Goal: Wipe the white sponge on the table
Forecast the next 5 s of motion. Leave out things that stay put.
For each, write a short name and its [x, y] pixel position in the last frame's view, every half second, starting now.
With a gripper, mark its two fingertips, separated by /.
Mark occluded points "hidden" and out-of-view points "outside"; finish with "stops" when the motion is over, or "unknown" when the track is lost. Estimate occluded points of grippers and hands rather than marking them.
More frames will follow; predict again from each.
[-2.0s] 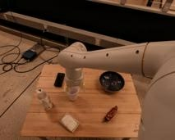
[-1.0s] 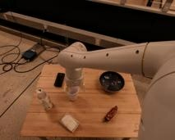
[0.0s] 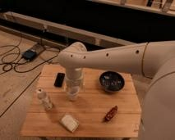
robot's right gripper: [66, 95]/[84, 91] [66, 95]/[84, 92] [66, 95]/[84, 91] [67, 101]/[84, 98] [69, 113]/[86, 109] [67, 123]/[83, 118] [67, 124]/[83, 120] [68, 125]/[83, 121] [68, 126]/[83, 122] [67, 128]/[82, 124] [69, 127]/[79, 124]

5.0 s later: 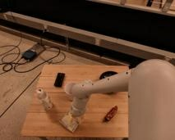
white sponge: [69, 123] [68, 123] [73, 121] [83, 117] [88, 111] [90, 104] [87, 109] [90, 114] [94, 118] [99, 112] [90, 110]
robot's right gripper: [69, 127]/[79, 124] [72, 125]/[73, 125] [77, 123]/[78, 123] [87, 119]/[88, 119] [93, 112]/[95, 112] [95, 105]/[96, 105] [91, 110]/[92, 110] [90, 119]/[92, 119] [98, 122]/[99, 122] [103, 113]/[104, 113] [96, 108]/[98, 108]

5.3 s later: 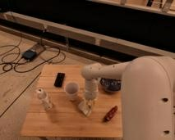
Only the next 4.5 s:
white sponge: [85, 108] [81, 120] [89, 121] [95, 114] [93, 106] [86, 113] [83, 119] [84, 118] [85, 116] [86, 115]
robot's right gripper: [90, 109]/[91, 109] [86, 120]/[87, 120] [93, 122]/[94, 122] [99, 114]/[100, 114] [97, 107]/[98, 107] [89, 111]/[90, 111] [87, 119]/[88, 119] [84, 116]/[92, 113] [79, 117]/[96, 111] [79, 116]/[97, 110]

